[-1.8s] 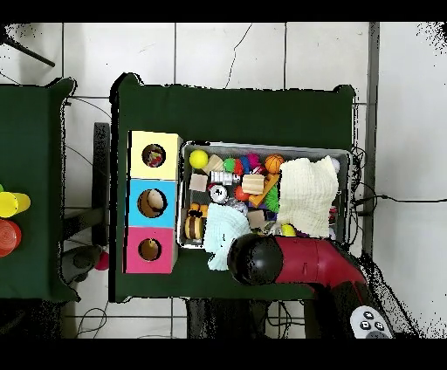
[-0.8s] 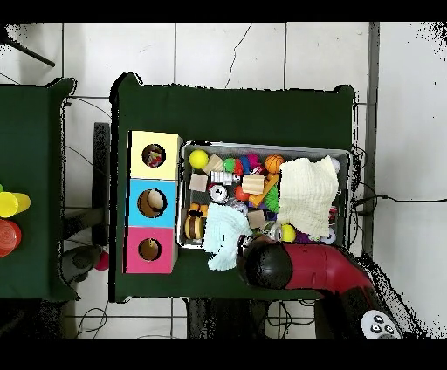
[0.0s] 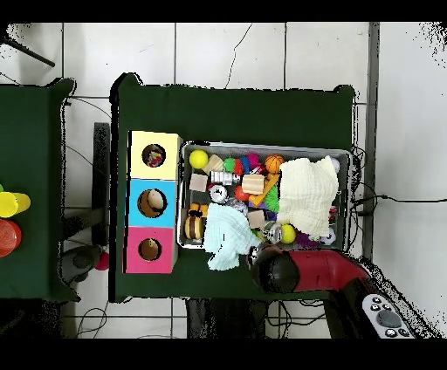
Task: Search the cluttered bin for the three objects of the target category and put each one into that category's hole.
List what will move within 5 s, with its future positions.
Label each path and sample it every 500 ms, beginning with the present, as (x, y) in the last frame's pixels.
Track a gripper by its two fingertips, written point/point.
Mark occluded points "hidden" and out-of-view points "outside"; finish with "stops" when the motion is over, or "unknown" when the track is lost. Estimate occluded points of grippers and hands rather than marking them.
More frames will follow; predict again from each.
cream cloth: (307, 196) (307, 196) (307, 196) (307, 196) (307, 196) (307, 196) (307, 196) (307, 196) (307, 195) (311, 192) (312, 189)
gripper: (257, 250)/(271, 250) (265, 253)/(278, 253) (266, 254)/(279, 253) (266, 254)/(279, 254) (268, 252)/(281, 253) (280, 239)/(294, 240) (285, 228)/(299, 229) (284, 217)/(298, 216) (296, 211)/(309, 209) (305, 197)/(318, 196) (307, 189)/(315, 188)

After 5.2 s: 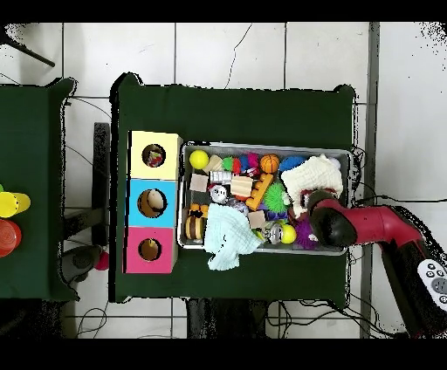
cream cloth: (312, 188) (310, 189) (305, 190) (294, 203) (271, 225) (240, 242) (229, 239) stops
gripper: (311, 186)/(311, 186) (309, 192)/(309, 192) (293, 210)/(293, 210) (273, 222)/(273, 222) (251, 236)/(251, 236) (231, 255)/(231, 255) (218, 257)/(231, 260) (235, 248)/(249, 248) (256, 232)/(271, 230) (267, 217)/(282, 215) (282, 203)/(297, 201)

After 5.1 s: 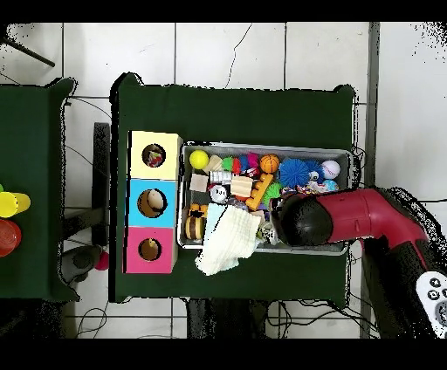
multicoloured patterned cloth: (304, 195) (304, 195) (304, 196) (307, 199) (306, 195) (306, 185) (306, 176) (306, 166) (306, 165) stops
green plastic cup: hidden hidden hidden hidden hidden hidden hidden (77, 126) (109, 145) hidden hidden
gripper: (284, 202)/(299, 200) (309, 204)/(323, 202) (304, 205)/(318, 203) (294, 210)/(306, 208) (290, 206)/(302, 205) (290, 197)/(303, 195) (295, 185)/(309, 183) (298, 177)/(312, 176) (294, 173)/(309, 171) (291, 169)/(305, 167) (285, 166)/(300, 163)

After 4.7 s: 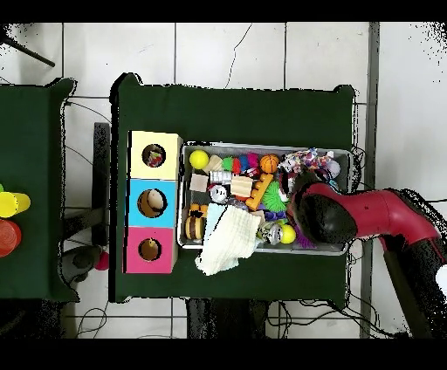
multicoloured patterned cloth: (306, 163) (304, 161) (303, 159) (303, 159) (297, 159) (283, 161) (262, 175) (243, 191) (225, 201) (204, 214) (185, 218)
gripper: (288, 167)/(302, 165) (282, 165)/(296, 162) (283, 165)/(297, 161) (293, 163)/(293, 163) (287, 168)/(287, 168) (274, 172)/(274, 172) (261, 176)/(261, 176) (244, 191)/(244, 191) (221, 207)/(221, 207) (203, 217)/(203, 217) (185, 218)/(185, 218)

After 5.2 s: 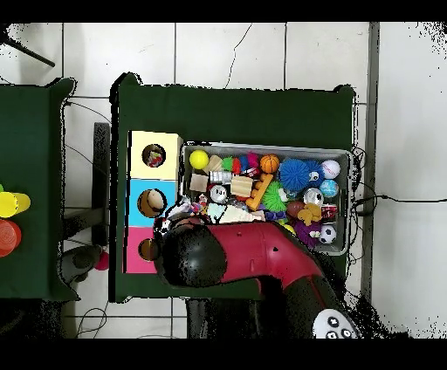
multicoloured patterned cloth: (181, 217) (161, 216) (147, 209) (137, 206) (138, 206) (139, 204) (133, 202) (130, 196) (135, 179) (136, 167) (135, 162)
gripper: (179, 218)/(179, 218) (160, 216)/(160, 216) (141, 211)/(141, 211) (132, 209)/(132, 209) (138, 204)/(138, 204) (141, 203)/(141, 203) (131, 201)/(131, 201) (126, 195)/(126, 195) (133, 179)/(133, 179) (138, 167)/(138, 167) (135, 165)/(135, 165)

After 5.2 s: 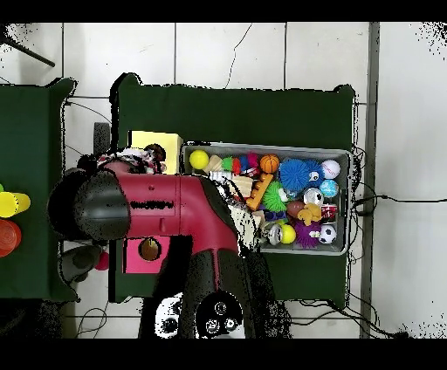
multicoloured patterned cloth: (134, 161) (135, 151) (133, 151) (128, 151) (126, 151) (133, 152) (140, 156) (140, 160) (125, 163) (109, 163) (103, 162)
gripper: (134, 161)/(134, 161) (136, 148)/(136, 148) (132, 148)/(132, 148) (127, 148)/(127, 148) (126, 149)/(126, 149) (134, 148)/(134, 148) (143, 156)/(143, 156) (141, 158)/(141, 158) (118, 164)/(118, 164) (103, 163)/(103, 163) (120, 156)/(120, 156)

